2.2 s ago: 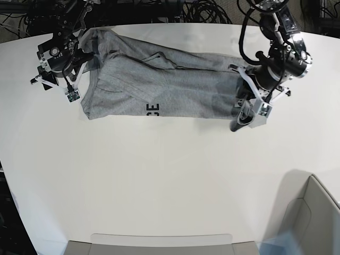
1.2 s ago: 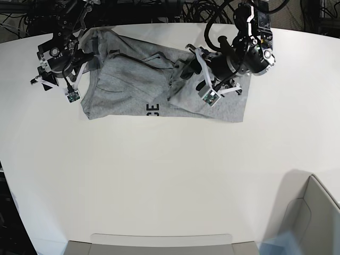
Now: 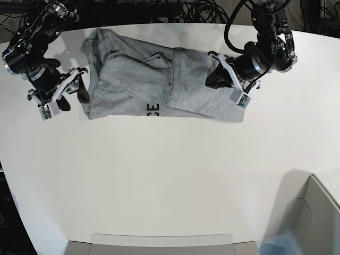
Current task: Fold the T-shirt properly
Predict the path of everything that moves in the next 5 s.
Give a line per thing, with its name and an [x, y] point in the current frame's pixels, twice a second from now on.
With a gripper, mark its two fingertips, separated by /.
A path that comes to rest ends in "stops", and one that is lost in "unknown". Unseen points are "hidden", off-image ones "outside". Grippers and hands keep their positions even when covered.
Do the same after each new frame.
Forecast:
grey printed T-shirt: [161, 82] [161, 82] [162, 83] [166, 84] [164, 87] [157, 91] [150, 96] [155, 92] [157, 91] [160, 91] [163, 91]
robot's left gripper: [206, 80]/[206, 79] [206, 78]/[206, 78] [206, 76]/[206, 76] [206, 73]/[206, 73] [206, 73]/[206, 73] [207, 74]/[207, 73] [210, 74]/[210, 73] [211, 74]/[210, 73] [215, 73]/[215, 73] [215, 72]/[215, 72] [218, 69]/[218, 69]
robot's right gripper: [83, 101]/[67, 106] [91, 71]/[78, 72] [112, 72]/[101, 73] [133, 77]/[123, 79] [97, 90]/[94, 90] [72, 117]/[69, 117] [134, 105]/[131, 106] [168, 85]/[160, 85] [187, 85]/[169, 89] [198, 93]/[183, 102] [215, 100]/[203, 113]

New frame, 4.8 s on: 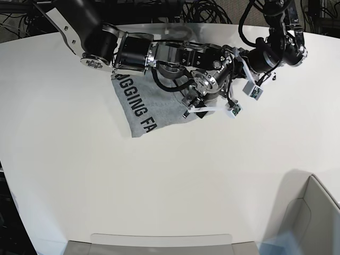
grey printed T-shirt: [163, 91] [163, 91] [163, 91] [163, 91] [163, 91] [163, 91] [163, 91] [163, 91] [163, 91] [166, 92] [174, 110]
robot's left gripper: [219, 70]/[219, 70] [214, 77]/[213, 77] [151, 52]/[151, 52] [156, 63]/[155, 63] [164, 56]/[164, 56] [207, 62]/[207, 62] [154, 61]/[154, 60] [180, 58]/[180, 57] [187, 72]/[187, 71] [164, 52]/[164, 52] [199, 94]/[199, 94]
robot's right gripper: [209, 99]/[196, 111] [207, 116]/[192, 129] [114, 137]/[98, 146] [106, 124]/[90, 133] [93, 123]/[77, 130] [94, 121]/[78, 129] [100, 126]/[95, 129] [90, 127]/[84, 130] [99, 126]/[94, 130] [115, 131]/[115, 132] [130, 100]/[130, 100]

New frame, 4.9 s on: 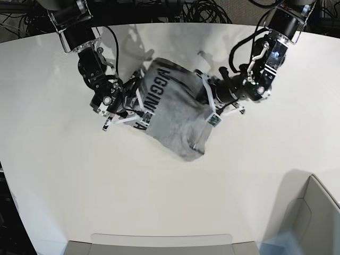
grey printed T-shirt: [173, 108] [182, 118] [182, 118] [182, 118] [188, 126] [193, 132] [194, 131] [251, 133] [256, 131] stops
robot's left gripper: [194, 91]/[194, 91] [183, 115]/[183, 115] [181, 130]/[181, 130] [158, 68]/[158, 68] [197, 95]/[197, 95] [177, 112]/[177, 112] [186, 117]/[186, 117] [241, 114]/[241, 114] [257, 130]/[257, 130] [268, 96]/[267, 96] [261, 48]/[260, 48]
robot's right gripper: [126, 104]/[126, 105] [152, 83]/[152, 84] [98, 105]/[98, 105] [114, 128]/[114, 128] [141, 106]/[140, 106] [98, 102]/[98, 102] [75, 81]/[75, 81] [77, 81]/[77, 81] [88, 106]/[87, 106] [96, 80]/[96, 80] [98, 39]/[98, 39]

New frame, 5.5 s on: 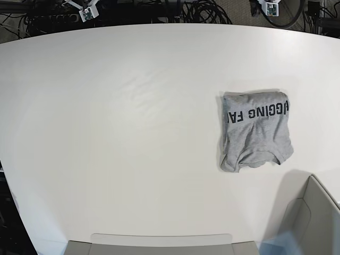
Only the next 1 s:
robot's left gripper: [246, 5]/[246, 5] outside outside
robot's right gripper: [104, 9]/[104, 9] [101, 1]/[101, 1] [94, 7]/[94, 7]

